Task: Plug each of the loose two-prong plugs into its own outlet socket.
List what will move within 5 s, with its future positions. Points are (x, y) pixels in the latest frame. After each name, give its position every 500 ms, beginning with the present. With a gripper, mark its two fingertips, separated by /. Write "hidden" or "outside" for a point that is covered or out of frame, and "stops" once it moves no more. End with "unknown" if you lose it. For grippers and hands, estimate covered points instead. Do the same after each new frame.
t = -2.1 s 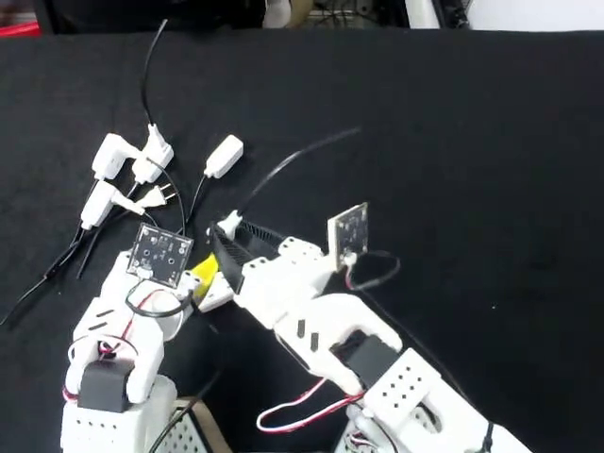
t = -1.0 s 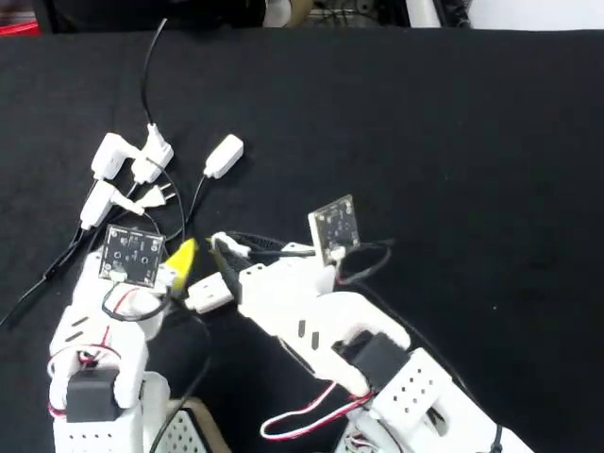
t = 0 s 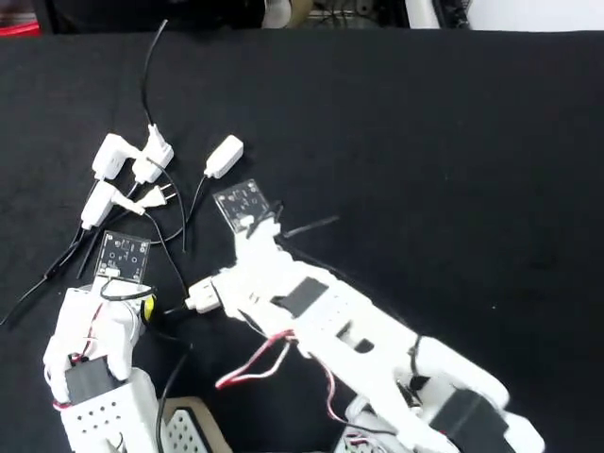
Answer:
white outlet socket: (211, 292) (211, 292) (211, 292) (217, 296) (219, 296) (221, 296) (223, 296) hidden hidden hidden (65, 181)
left gripper: (149, 298)/(115, 286) (149, 298)/(115, 286) (149, 298)/(115, 286) (149, 298)/(115, 286) (152, 302)/(117, 288) (188, 307)/(160, 285) (210, 298)/(188, 269) (177, 266)/(154, 240) (144, 233)/(120, 210) (94, 195)/(68, 177) (85, 181)/(53, 168)
right gripper: (226, 282)/(240, 271) (226, 282)/(240, 271) (227, 282)/(241, 271) (229, 286)/(243, 275) (242, 281)/(266, 259) (313, 257)/(342, 239) (379, 236)/(408, 224) (380, 235)/(408, 224) (380, 234)/(408, 224) (379, 234)/(407, 224) (376, 237)/(402, 226)

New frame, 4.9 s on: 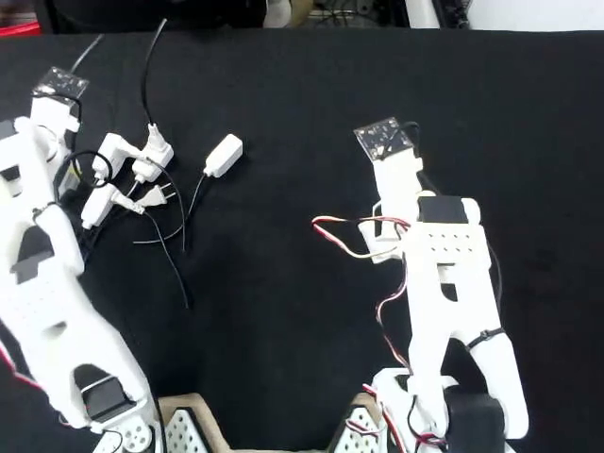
white outlet socket: (62, 179) (75, 189) (72, 189) (69, 190) (72, 192) stops
white outlet socket: (224, 157) (224, 157) hidden hidden (232, 156) (232, 158) (230, 169) (229, 179) (230, 186) (231, 192) (231, 192)
white two-prong plug: (155, 197) (166, 205) hidden hidden hidden (166, 205) (166, 205) hidden hidden hidden hidden
white socket with inserted plug: (106, 203) (120, 208) hidden hidden (117, 206) stops
left gripper: (77, 180)/(51, 167) (115, 185)/(62, 170) (173, 187)/(122, 165) (231, 190)/(182, 160) (246, 182)/(210, 154) (233, 174)/(210, 154) (226, 182)/(206, 164) (223, 200)/(203, 178) (221, 218)/(200, 193) (224, 230)/(200, 202) (234, 218)/(204, 193)

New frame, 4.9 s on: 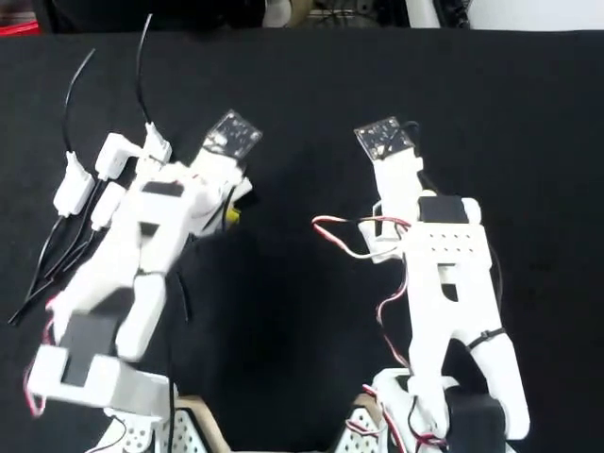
white outlet socket: (231, 192) hidden hidden hidden (261, 330) (261, 331) hidden hidden (261, 327) (257, 314) (250, 302)
left gripper: (238, 220)/(205, 193) (225, 215)/(203, 193) (236, 289)/(217, 267) (245, 330)/(228, 307) (247, 347)/(232, 321) (260, 356)/(242, 325) (282, 356)/(258, 325) (274, 350)/(252, 321) (266, 341)/(245, 314) (263, 337)/(240, 302) (251, 322)/(220, 286)

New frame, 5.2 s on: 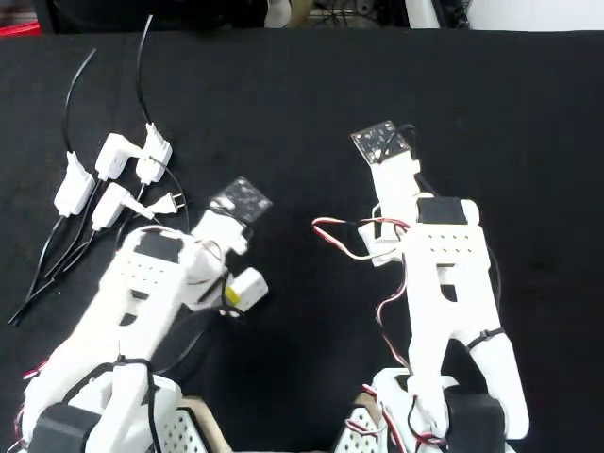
white outlet socket: (244, 291) (234, 283) (230, 279) stops
white socket with inserted plug: (117, 206) hidden hidden hidden hidden hidden hidden hidden hidden (244, 164) (263, 163)
left gripper: (239, 302)/(203, 271) (196, 269)/(149, 247) (179, 251)/(134, 228) (179, 242)/(144, 213) (178, 233)/(153, 200) (176, 224)/(155, 198) (171, 212)/(155, 193) (158, 193)/(143, 176) (142, 174)/(127, 159) (112, 155)/(97, 140) (181, 184)/(168, 168)

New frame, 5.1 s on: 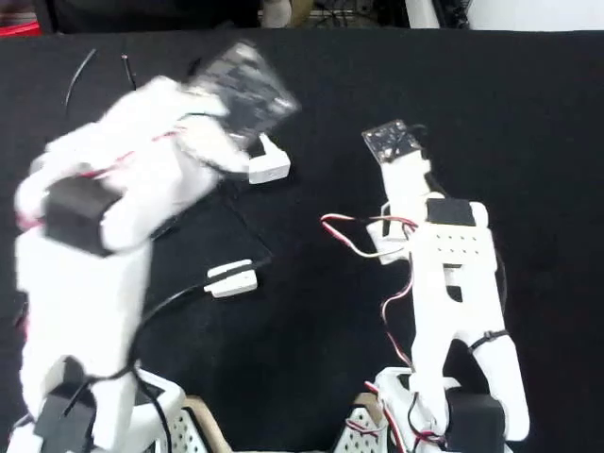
left gripper: (200, 193)/(187, 176) (291, 302)/(288, 285) (283, 293)/(269, 268) (237, 286)/(212, 260) (168, 292)/(134, 274) (153, 304)/(117, 289) (146, 299)/(109, 286) stops
right gripper: (384, 239)/(411, 227) (428, 252)/(450, 236) (446, 260)/(464, 240) (421, 277)/(434, 253) (334, 309)/(341, 281) (289, 323)/(292, 296) (295, 316)/(299, 291) (296, 316)/(300, 292) (298, 312)/(302, 291) (304, 303)/(308, 287) (306, 305)/(310, 289)

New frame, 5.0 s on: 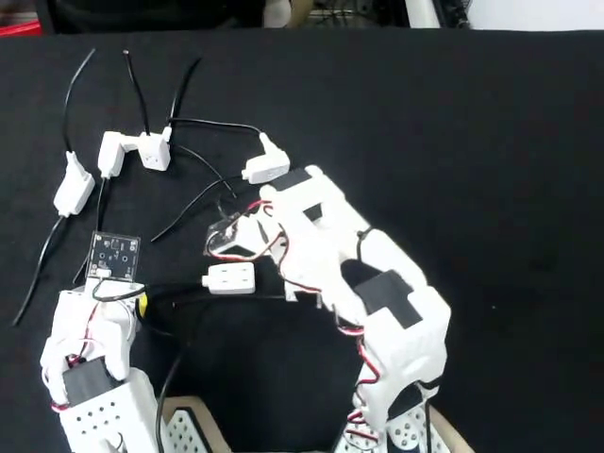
white two-prong plug: (308, 298) (306, 298) hidden hidden hidden hidden hidden (331, 270) (328, 273) stops
right gripper: (306, 305)/(310, 289) (304, 304)/(308, 291) (301, 283)/(307, 270) (303, 269)/(311, 257) (322, 281)/(331, 269) (331, 283)/(337, 268) (334, 280)/(342, 262) (336, 279)/(346, 256) (329, 283)/(339, 260) (326, 283)/(334, 265) (324, 281)/(331, 267)

